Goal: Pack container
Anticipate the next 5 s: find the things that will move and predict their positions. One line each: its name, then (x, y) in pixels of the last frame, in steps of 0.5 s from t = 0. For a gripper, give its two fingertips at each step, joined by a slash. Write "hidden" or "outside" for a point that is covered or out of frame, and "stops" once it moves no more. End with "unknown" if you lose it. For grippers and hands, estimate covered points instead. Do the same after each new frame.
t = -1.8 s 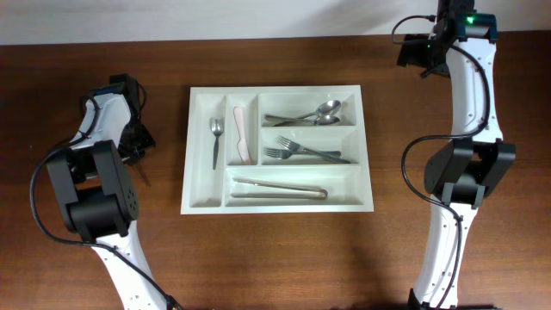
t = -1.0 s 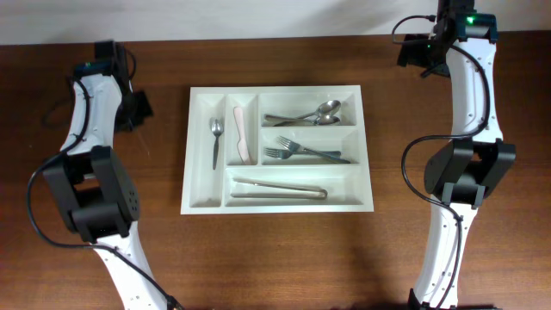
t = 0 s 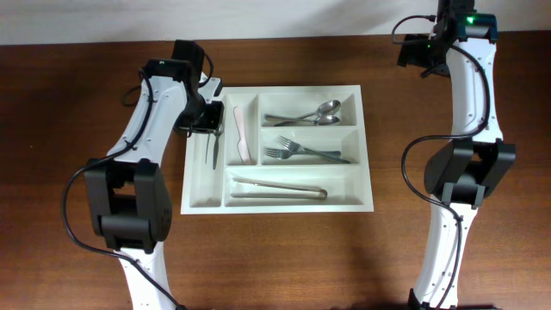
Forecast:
small metal teaspoon: (208, 138) (206, 149) stops
robot's left gripper: (212, 130)/(212, 130) (207, 128)/(217, 128) (165, 90)/(189, 89) (122, 99)/(162, 89) (137, 117)/(175, 104) (128, 73)/(171, 70) (103, 61)/(165, 70) (112, 127)/(169, 131) (112, 174)/(167, 173) (119, 189)/(171, 187) (132, 196)/(180, 197)

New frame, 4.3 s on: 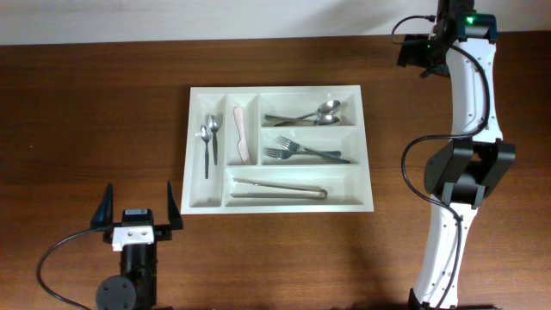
robot's left gripper: (113, 185)/(167, 182) (129, 194)/(178, 194) stops
robot's right gripper: (404, 60)/(442, 70) (404, 60)/(442, 70) (404, 60)/(442, 70) (404, 60)/(442, 70) (404, 60)/(442, 70) (382, 57)/(422, 64) (400, 64)/(454, 64) (403, 146)/(455, 146) (390, 189)/(437, 187) (383, 198)/(428, 195) (387, 197)/(432, 195)

